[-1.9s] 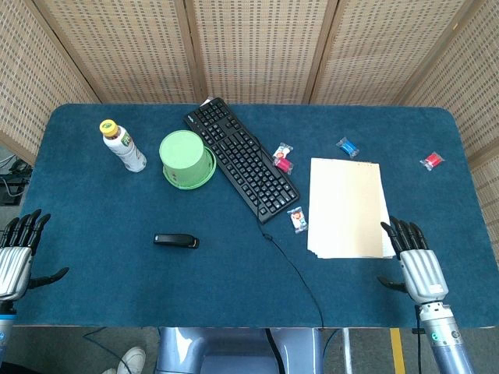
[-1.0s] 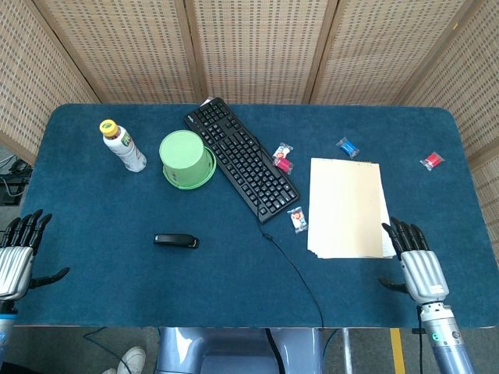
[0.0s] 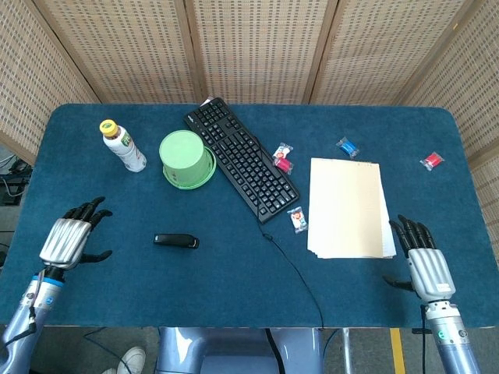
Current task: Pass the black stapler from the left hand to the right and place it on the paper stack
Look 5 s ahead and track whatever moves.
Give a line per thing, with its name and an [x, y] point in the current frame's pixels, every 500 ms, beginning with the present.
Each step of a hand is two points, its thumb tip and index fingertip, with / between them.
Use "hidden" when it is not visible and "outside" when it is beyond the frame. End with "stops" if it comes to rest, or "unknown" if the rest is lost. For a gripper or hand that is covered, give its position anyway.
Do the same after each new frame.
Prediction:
black stapler: [176, 241] [176, 241] [176, 241] [178, 241] [200, 224] [238, 206] [274, 216] [282, 231] [279, 238] stops
left hand: [111, 252]/[112, 213] [152, 249]/[155, 219] [172, 252]/[175, 225] [186, 249]/[189, 228] [206, 236]/[211, 215] [245, 221]/[253, 202] [283, 228]/[291, 212] [289, 243]/[299, 223] [293, 244]/[305, 218] [276, 231]/[291, 192] [185, 216]/[192, 170]
right hand: [383, 277]/[389, 221] [384, 276]/[391, 221] [386, 274]/[395, 218] [391, 270]/[403, 215] [395, 270]/[409, 213] [405, 266]/[422, 212] [414, 262]/[434, 209] [417, 261]/[437, 208] [418, 260]/[439, 207] [417, 261]/[438, 207] [408, 265]/[424, 211]

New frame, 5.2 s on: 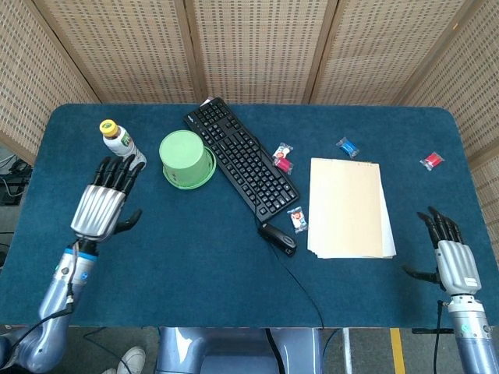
black stapler: [278, 239] [278, 239] [278, 239] [278, 239] [278, 239] [278, 239] [278, 237] [280, 235] [291, 229] [306, 220] [331, 206]
left hand: [141, 210]/[143, 163] [81, 252]/[75, 206] [77, 256]/[71, 210] [73, 254]/[66, 207] [73, 255]/[67, 207] [75, 254]/[68, 207] [76, 255]/[70, 207] stops
right hand: [403, 266]/[417, 213] [387, 266]/[398, 211] [326, 254]/[325, 214] [278, 242]/[281, 210] [270, 239]/[274, 210] [278, 243]/[282, 211] [283, 243]/[287, 215] [287, 241]/[292, 220] [295, 236]/[302, 221] [311, 228]/[319, 215] [333, 213]/[343, 205]

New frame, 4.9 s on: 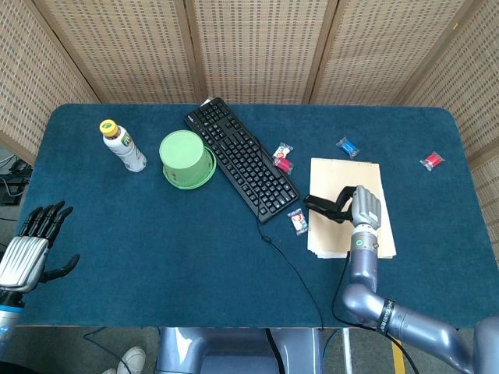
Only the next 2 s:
black stapler: [325, 207] [344, 205] [345, 211] [345, 218] [345, 220]
right hand: [327, 215]/[337, 206] [347, 213]/[356, 205] [350, 220]/[360, 210] [354, 229]/[362, 209] [363, 228]/[382, 190]

